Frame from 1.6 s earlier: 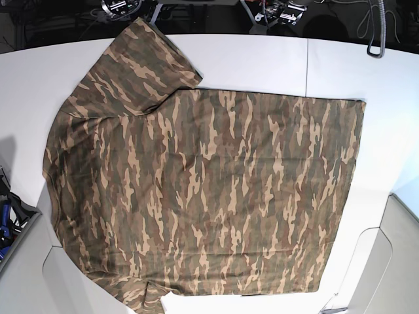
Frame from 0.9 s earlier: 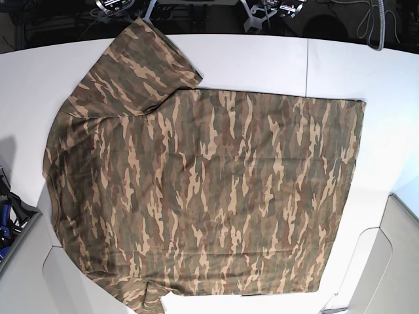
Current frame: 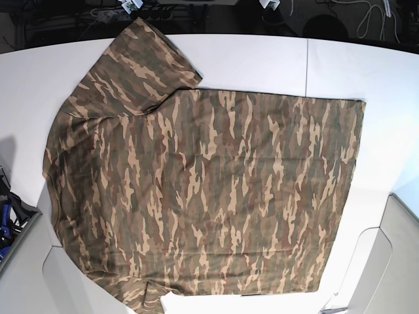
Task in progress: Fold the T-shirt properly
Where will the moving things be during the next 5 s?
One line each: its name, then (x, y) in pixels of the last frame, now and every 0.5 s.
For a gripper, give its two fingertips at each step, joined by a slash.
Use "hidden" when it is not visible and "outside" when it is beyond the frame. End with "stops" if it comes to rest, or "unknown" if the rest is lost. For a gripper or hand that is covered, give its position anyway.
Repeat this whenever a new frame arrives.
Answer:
camouflage T-shirt: (195, 181) (195, 181) (195, 181) (195, 181) (195, 181) (195, 181) (195, 181) (195, 181) (195, 181) (195, 187) (195, 201)
robot's left gripper: outside outside outside (337, 32)/(326, 28) (354, 58)/(335, 51) (372, 86)/(352, 79) (391, 115)/(370, 114) (367, 118)/(347, 115) (347, 109)/(344, 108) (353, 111)/(351, 111) (354, 136)/(353, 136)
robot's right gripper: outside outside outside (99, 36)/(99, 36) (82, 63)/(65, 66) (97, 61)/(82, 61) (129, 57)/(114, 58) (131, 62)/(116, 63) (138, 62)/(124, 62) (130, 60)/(130, 60) (96, 106)/(96, 106)

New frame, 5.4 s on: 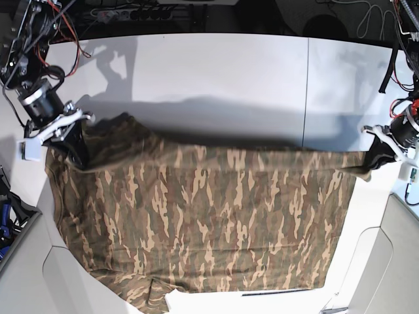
camouflage T-shirt: (195, 212) (196, 222) (198, 224) (198, 224) (198, 224) (198, 224) (198, 224) (197, 220) (197, 201) (197, 172) (198, 148)
robot's left gripper: (365, 167)/(364, 167) (365, 193)/(364, 193) (377, 202)/(363, 206) (373, 195)/(359, 198) (381, 181)/(363, 189) (360, 175)/(342, 184) (356, 177)/(344, 184) (342, 180)/(341, 181) (350, 169)/(348, 169) (369, 134)/(367, 133) (365, 102)/(363, 102)
robot's right gripper: (85, 163)/(85, 163) (92, 209)/(91, 209) (110, 224)/(94, 220) (84, 224)/(70, 216) (55, 175)/(44, 164) (57, 168)/(47, 156) (67, 175)/(62, 169) (69, 172)/(68, 171) (61, 144)/(60, 143) (59, 104)/(58, 104) (52, 84)/(51, 84)

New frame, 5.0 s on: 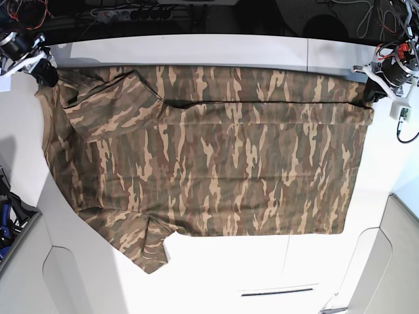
camouflage T-shirt: (198, 148) (198, 136) stops
robot's left gripper: (365, 102)/(363, 102) (362, 85)/(360, 84) (369, 86)/(359, 83) (400, 91)/(386, 91) outside/(406, 145) (399, 185)/(381, 190) (372, 186)/(356, 191) (356, 189)/(339, 194) (345, 193)/(328, 198) (330, 194)/(324, 195) (325, 193)/(324, 193)
robot's right gripper: (52, 84)/(51, 84) (50, 66)/(49, 66) (48, 71)/(39, 68) (15, 115)/(5, 112) (16, 158)/(6, 154) (43, 193)/(30, 186) (53, 192)/(41, 184) (70, 197)/(58, 188) (80, 199)/(68, 191) (101, 198)/(91, 194) (98, 198)/(97, 198)

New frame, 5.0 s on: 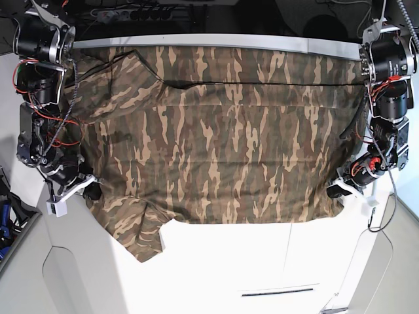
camouflage T-shirt: (200, 133) (200, 133) (197, 116) (194, 103) (194, 103) (194, 103) (195, 103) (196, 102) (197, 96) (198, 90) (199, 90)
robot's left gripper: (325, 193)/(324, 193) (343, 200)/(342, 200) (349, 169)/(347, 168) (348, 144)/(347, 144) (338, 138)/(337, 137) (338, 139)/(337, 139) (338, 139)/(337, 139) (338, 139)/(337, 139) (350, 140)/(349, 139) (357, 116)/(356, 115) (362, 106)/(352, 101)
robot's right gripper: (98, 198)/(97, 198) (87, 204)/(85, 204) (76, 168)/(74, 168) (62, 142)/(60, 142) (64, 165)/(47, 164) (91, 181)/(76, 177) (118, 178)/(102, 178) (119, 171)/(119, 171) (93, 158)/(92, 158) (69, 114)/(69, 114) (74, 94)/(60, 94)

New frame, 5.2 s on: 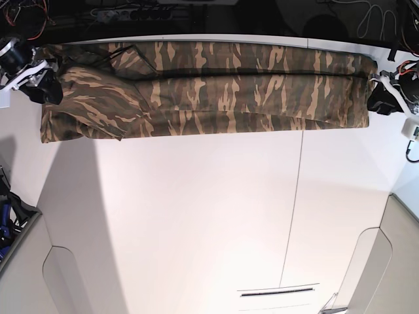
camouflage T-shirt: (199, 90) (199, 90) (199, 90) (199, 90) (195, 94) (200, 106) (208, 119) (199, 119) (185, 115) (180, 114) (181, 115)
robot's left gripper: (376, 113)/(365, 108) (388, 109)/(370, 106) (373, 100)/(354, 97) (362, 98)/(345, 94) (346, 106)/(344, 106) (361, 166)/(358, 166) (374, 183)/(371, 182) (290, 161)/(288, 160) (240, 145)/(238, 144) (220, 143)/(209, 133) (201, 139)/(191, 128)
robot's right gripper: (56, 103)/(43, 102) (62, 116)/(62, 116) (83, 103)/(82, 103) (84, 106)/(84, 106) (84, 119)/(84, 119) (43, 148)/(40, 147) (36, 147)/(29, 145) (48, 135)/(42, 133) (64, 95)/(51, 91) (90, 88)/(78, 85) (104, 89)/(93, 86)

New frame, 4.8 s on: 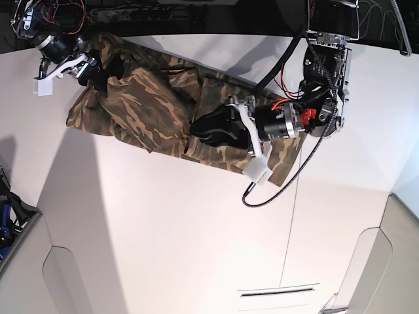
camouflage T-shirt: (181, 115) (181, 115) (181, 115) (159, 111) (101, 122) (124, 136) (165, 133) (168, 131) stops
robot's left gripper: (204, 140)/(193, 130) (201, 132)/(191, 120) (199, 137)/(190, 123) (243, 150)/(232, 136) (256, 118)/(246, 106) (241, 105)/(230, 97) (237, 105)/(225, 97) (237, 103)/(225, 95) (236, 100)/(224, 92) (236, 103)/(224, 96) (233, 99)/(226, 94)
robot's right gripper: (105, 89)/(94, 85) (102, 95)/(91, 92) (111, 99)/(104, 97) (67, 107)/(66, 107) (15, 139)/(14, 139) (82, 176)/(80, 177) (181, 150)/(168, 157) (225, 131)/(209, 146) (141, 180)/(122, 186) (150, 139)/(149, 139) (231, 112)/(230, 112)

